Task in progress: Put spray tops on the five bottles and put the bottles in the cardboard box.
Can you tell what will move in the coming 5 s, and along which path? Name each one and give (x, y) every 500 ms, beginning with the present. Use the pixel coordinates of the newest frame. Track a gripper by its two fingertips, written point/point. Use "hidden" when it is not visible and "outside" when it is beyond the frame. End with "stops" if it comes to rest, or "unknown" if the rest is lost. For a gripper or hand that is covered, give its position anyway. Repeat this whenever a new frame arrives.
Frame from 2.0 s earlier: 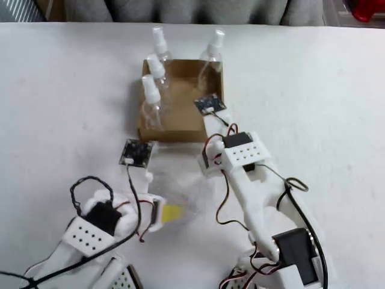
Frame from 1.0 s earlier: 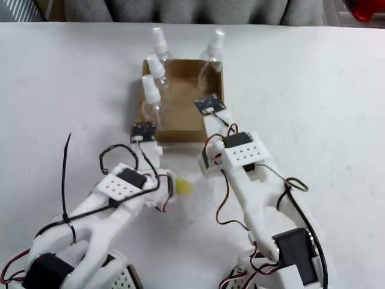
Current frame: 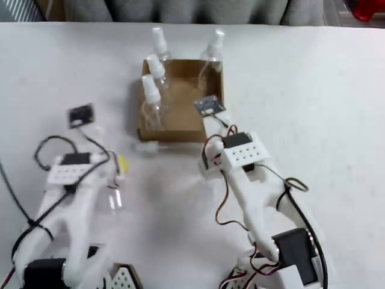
clear plastic bottle: (109, 184) (75, 162) (66, 150) (63, 147) stops
left gripper: (99, 169)/(128, 164) (58, 160)/(83, 146) (52, 151)/(75, 134) (48, 148)/(69, 131) stops
right gripper: (212, 160)/(224, 155) (172, 170)/(182, 163) (138, 165)/(152, 153) (131, 158)/(147, 145) (137, 154)/(153, 143) (179, 150)/(196, 142) (213, 144)/(230, 140) (220, 135)/(238, 133) (206, 148)/(223, 144) (180, 175)/(195, 166) (164, 176)/(178, 164)

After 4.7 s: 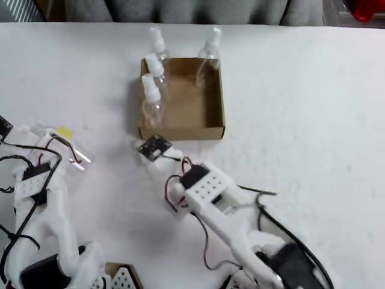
clear plastic bottle: (63, 147) (63, 147) (63, 147) (63, 147) (63, 147) (63, 147) (69, 148) (82, 150) (93, 155) (99, 161) (99, 161)
left gripper: (49, 148)/(73, 132) (49, 148)/(71, 132) (48, 148)/(70, 131) (48, 148)/(69, 131) (48, 148)/(69, 131) (48, 148)/(69, 132) (54, 148)/(76, 133) (69, 149)/(93, 137) (82, 154)/(109, 147) (86, 156)/(114, 151) (86, 156)/(114, 151)
right gripper: (170, 185)/(184, 175) (160, 170)/(175, 158) (150, 157)/(165, 143) (140, 154)/(155, 141) (152, 149)/(167, 137) (180, 141)/(194, 132) (229, 147)/(244, 144) (301, 170)/(315, 175) (324, 175)/(335, 184) (331, 178)/(342, 187) (328, 175)/(339, 184)

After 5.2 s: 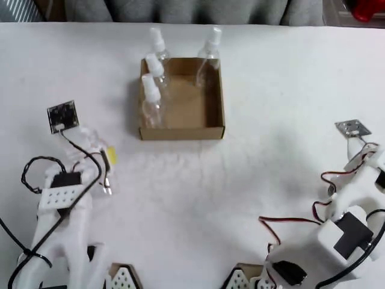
clear plastic bottle: (99, 161) (97, 160) (128, 145) (161, 137) (183, 161) (192, 174) (192, 167) (193, 171) (196, 178) (197, 172) (191, 162)
left gripper: (86, 156)/(114, 151) (85, 152)/(114, 147) (118, 132)/(148, 130) (149, 120)/(180, 125) (175, 146)/(202, 155) (185, 163)/(211, 171) (184, 154)/(212, 159) (185, 156)/(212, 163) (188, 166)/(213, 172) (189, 160)/(215, 166) (180, 148)/(210, 153)
right gripper: (333, 169)/(344, 178) (334, 173)/(345, 182) (333, 174)/(344, 183) (332, 169)/(345, 178) (307, 167)/(322, 173) (293, 168)/(308, 173) (281, 151)/(297, 153) (281, 154)/(297, 156) (291, 167)/(306, 172) (290, 156)/(306, 160) (257, 124)/(275, 125)

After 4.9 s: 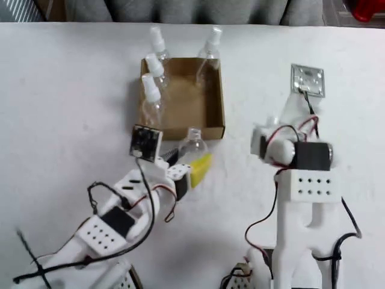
clear plastic bottle: (192, 162) (187, 164) (187, 165) (183, 163) (174, 157) (169, 154) stops
white spray top with tube: (272, 125) (232, 99) (235, 69) (219, 57) (195, 74) (200, 85) (198, 80) (194, 79) (185, 85) (180, 101) (178, 118)
left gripper: (182, 148)/(211, 154) (176, 148)/(208, 152) (177, 148)/(207, 153) (173, 146)/(204, 153) (164, 139)/(196, 148) (161, 134)/(193, 144) stops
right gripper: (265, 129)/(283, 131) (224, 101)/(244, 100) (226, 59)/(250, 62) (208, 44)/(234, 43) (180, 69)/(208, 61) (184, 81)/(213, 74) (184, 72)/(213, 66) (181, 70)/(209, 65) (172, 79)/(198, 72) (168, 100)/(190, 94) (166, 118)/(187, 111)

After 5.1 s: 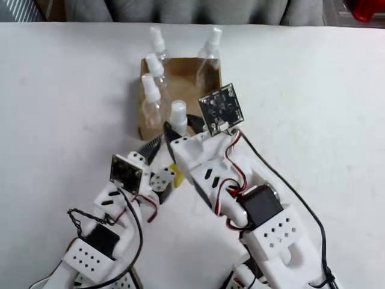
clear plastic bottle: (170, 157) (170, 156) (169, 155) (168, 155) (167, 154) (167, 154) (160, 151) (144, 142) (140, 126) (147, 134) (147, 142)
white spray top with tube: (178, 122) (178, 126) (177, 126) (175, 124) (173, 123) (174, 124) (164, 120) (137, 108) (120, 99) (129, 101) (130, 108)
left gripper: (164, 134)/(195, 146) (163, 134)/(194, 144) (162, 133)/(194, 143) (160, 133)/(193, 143) (159, 133)/(192, 143) (159, 133)/(191, 144) (149, 132)/(183, 138) (126, 125)/(162, 121) (122, 108)/(149, 105) (131, 119)/(158, 116) (131, 125)/(160, 123)
right gripper: (166, 122)/(187, 114) (163, 129)/(193, 120) (166, 121)/(190, 114) (170, 109)/(185, 105) (175, 100)/(185, 97) (181, 107)/(209, 95) (186, 120)/(211, 108) (168, 153)/(174, 149) (136, 183)/(141, 179) stops

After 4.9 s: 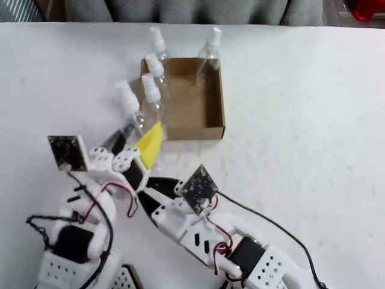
clear plastic bottle: (147, 141) (145, 145) (144, 146) (145, 144) (160, 134) (179, 119) (194, 96) (201, 97) (205, 97) (206, 101) (206, 107)
white spray top with tube: (131, 105) (123, 123) (121, 131) (122, 129) (144, 112) (170, 90) (191, 72) (199, 73) (204, 73) (205, 78) (205, 83)
left gripper: (132, 123)/(160, 121) (124, 133)/(159, 129) (121, 136)/(159, 131) (122, 134)/(161, 129) (140, 118)/(177, 119) (161, 101)/(196, 105) (180, 79)/(215, 81) (188, 80)/(220, 83) (193, 82)/(223, 84) (193, 86)/(222, 88) (194, 92)/(221, 94)
right gripper: (136, 186)/(140, 179) (143, 178)/(148, 172) (150, 173)/(155, 169) (157, 170)/(162, 167) (217, 183)/(222, 181) (264, 194)/(270, 193) stops

